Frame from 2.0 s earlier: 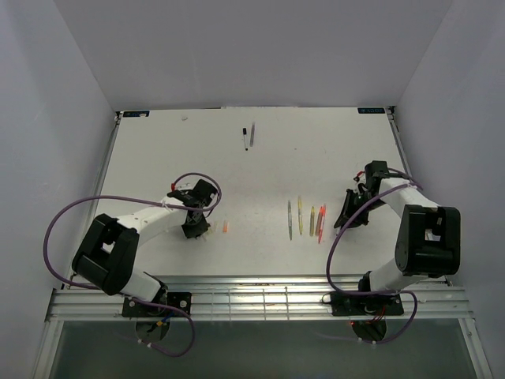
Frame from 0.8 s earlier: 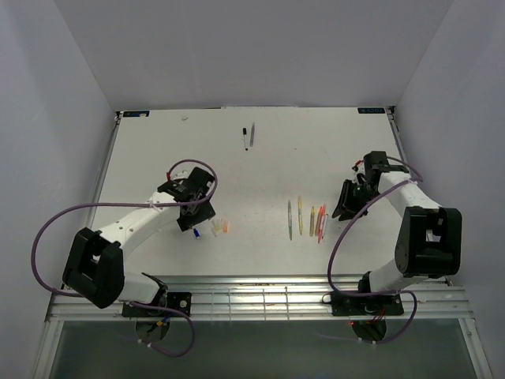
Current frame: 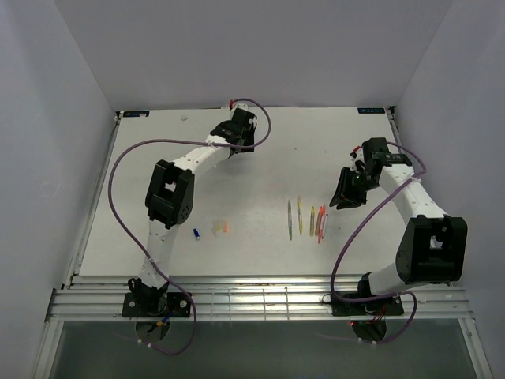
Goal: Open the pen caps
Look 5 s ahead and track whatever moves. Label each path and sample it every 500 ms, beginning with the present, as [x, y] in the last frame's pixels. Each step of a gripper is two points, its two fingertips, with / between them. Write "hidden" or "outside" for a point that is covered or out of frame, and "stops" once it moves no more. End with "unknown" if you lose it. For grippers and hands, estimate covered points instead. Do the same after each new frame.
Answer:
purple pen: hidden [252, 134] hidden [286, 134] [307, 137] hidden [354, 146] [373, 152] [387, 157] [388, 158] hidden
translucent purple pen cap: hidden [253, 126] hidden [287, 126] [308, 128] hidden hidden [374, 143] hidden hidden hidden
robot's left gripper: [230, 146]/[246, 146] [232, 138]/[247, 139] [236, 138]/[250, 139] [238, 141]/[246, 142] [241, 143]/[242, 143] [241, 144]/[242, 144] [244, 147]/[245, 147] [247, 148]/[248, 148] [250, 150]/[251, 150] stops
robot's right gripper: [331, 205]/[336, 207] [330, 207]/[336, 209] [330, 209]/[336, 211] [330, 212]/[335, 214] [323, 164]/[335, 169] [322, 145]/[332, 149] [330, 145]/[339, 148] [379, 139]/[389, 144] [378, 156]/[391, 165] [384, 159]/[393, 164] [380, 160]/[390, 164]

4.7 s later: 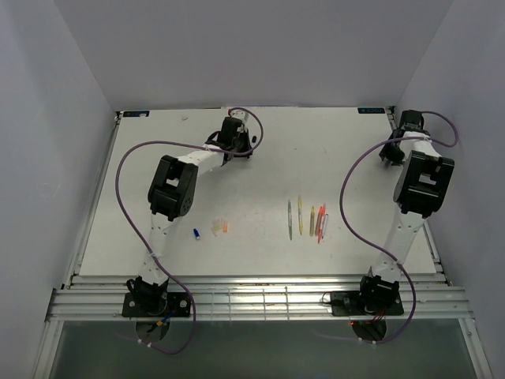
white marker with black ends: [251, 147] [252, 147] [253, 146] [257, 154] [257, 178] [256, 181] [256, 179] [256, 181] [255, 190] [253, 196] [250, 195]
black marker cap: [254, 139] [254, 139] [255, 138] [261, 144] [264, 165] [261, 168] [260, 166] [258, 167] [256, 175] [253, 181] [251, 181]
robot's left gripper: [251, 151]/[252, 151] [250, 152]/[251, 152] [252, 150]/[253, 150] [257, 158]/[257, 157] [255, 182]/[256, 182] [254, 185]/[255, 184] [256, 184]/[257, 184] [248, 186]/[261, 180] [247, 178]/[259, 173] [252, 176]/[257, 174] [254, 176]/[257, 175]
robot's right gripper: [384, 160]/[392, 165] [378, 159]/[389, 164] [373, 179]/[386, 185] [316, 162]/[332, 167] [265, 185]/[273, 189] [260, 176]/[264, 180] [255, 177]/[257, 180] [254, 180]/[254, 180] [252, 192]/[253, 192] [251, 194]/[251, 194] [248, 192]/[248, 192]

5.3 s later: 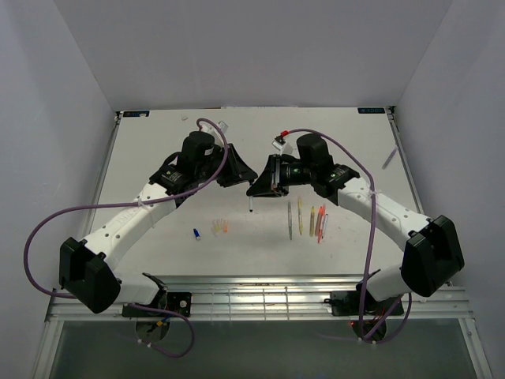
white marker with black ends: [251, 196] [250, 196] [255, 203] [274, 228] [292, 220] [287, 219] [283, 220] [281, 221] stops
black marker cap: [251, 182] [248, 182] [241, 181] [223, 176] [238, 208] [240, 219] [236, 227] [232, 232] stops
robot's left gripper: [254, 176]/[257, 175] [244, 178]/[247, 176] [234, 172]/[237, 170] [219, 173]/[222, 171] [241, 206]/[244, 205] [240, 216]/[243, 215] [234, 224]/[237, 223] [231, 231]/[234, 230] [231, 231]/[234, 231] [228, 231]/[238, 230] [228, 226]/[241, 224]
robot's right gripper: [246, 193]/[247, 193] [246, 195]/[247, 195] [252, 206]/[253, 206] [276, 219]/[276, 219] [289, 218]/[290, 218] [282, 218]/[283, 218] [280, 220]/[281, 220] [279, 220]/[280, 220] [278, 220]/[281, 220] [277, 220]/[281, 220] [280, 219]/[285, 219]

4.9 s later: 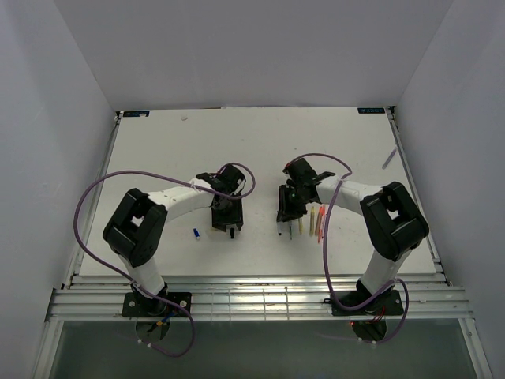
purple pen: [390, 158] [390, 158] [390, 158] [390, 158] [390, 158] [390, 158] [390, 158] hidden hidden [303, 163] [268, 200]
translucent purple pen cap: [395, 151] [395, 151] hidden hidden hidden hidden hidden hidden hidden [300, 153] [261, 190]
robot's left gripper: [226, 229]/[240, 228] [232, 216]/[246, 214] [237, 202]/[251, 201] [246, 194]/[260, 193] [247, 196]/[261, 196] [247, 196]/[261, 196] [244, 196]/[258, 195] [240, 194]/[253, 192] [238, 192]/[251, 189] [239, 188]/[252, 179] [248, 193]/[259, 182]
robot's right gripper: [278, 219]/[283, 219] [278, 198]/[285, 198] [317, 150]/[330, 155] [372, 147]/[385, 156] [385, 149]/[398, 157] [386, 152]/[398, 159] [381, 161]/[389, 166] [385, 164]/[387, 165] [372, 162]/[373, 163] [296, 181]/[297, 181] [273, 212]/[274, 212]

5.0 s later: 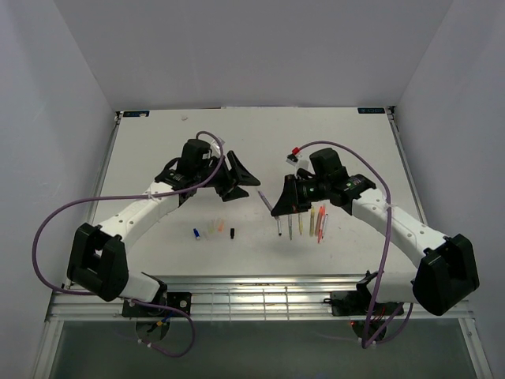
purple pen: [266, 202] [264, 204] [263, 206] [263, 208] [266, 219] [270, 228] stops
translucent purple pen cap: [259, 192] [257, 193] [257, 196] [257, 197] [251, 186] [243, 182] [245, 201] [245, 222] [240, 230] stops
robot's left gripper: [249, 194]/[260, 183] [255, 197]/[264, 186] [258, 194]/[260, 192] [258, 192]/[260, 191] [254, 194]/[256, 192] [243, 169]/[244, 168] [251, 205]/[253, 204] [246, 223]/[248, 222] [240, 231]/[243, 231] [238, 234]/[241, 233] [234, 234]/[245, 232]
robot's right gripper: [272, 212]/[273, 212] [268, 211]/[269, 211] [266, 214]/[267, 214] [257, 204]/[260, 204] [256, 207]/[257, 207] [274, 227]/[275, 227] stops

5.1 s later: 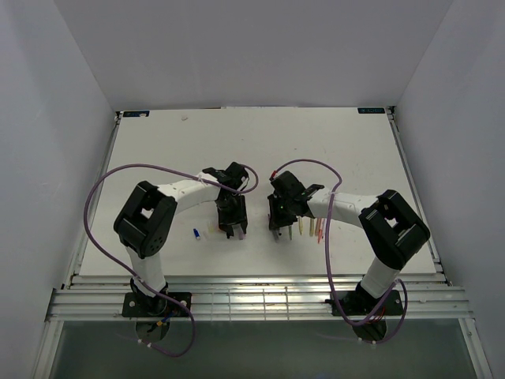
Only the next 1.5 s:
white marker with black ends: [279, 223] [281, 223] [287, 223] [292, 223]
robot's left gripper: [234, 234]/[245, 232] [239, 226]/[253, 222] [242, 218]/[256, 214] [238, 213]/[256, 209]
robot's right gripper: [271, 226]/[273, 226] [268, 226]/[274, 226] [272, 228]/[285, 226] [278, 219]/[301, 215]

